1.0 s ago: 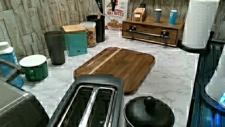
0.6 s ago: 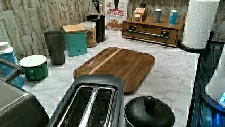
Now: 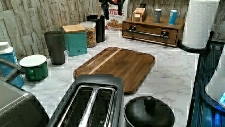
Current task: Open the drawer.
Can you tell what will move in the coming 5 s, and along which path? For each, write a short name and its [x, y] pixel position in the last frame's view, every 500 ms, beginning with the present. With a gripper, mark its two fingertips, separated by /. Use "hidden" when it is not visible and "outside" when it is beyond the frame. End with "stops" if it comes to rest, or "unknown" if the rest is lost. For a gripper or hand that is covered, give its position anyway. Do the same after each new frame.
robot gripper: [107, 19]/[120, 15] [116, 22]/[125, 17] [125, 19]/[133, 14] [129, 20]/[138, 15] [132, 26]/[140, 20] [137, 33]/[144, 26] [142, 37]/[149, 31] [138, 39]/[147, 33] [138, 42]/[146, 36] [138, 46]/[145, 39] [135, 48]/[142, 41]

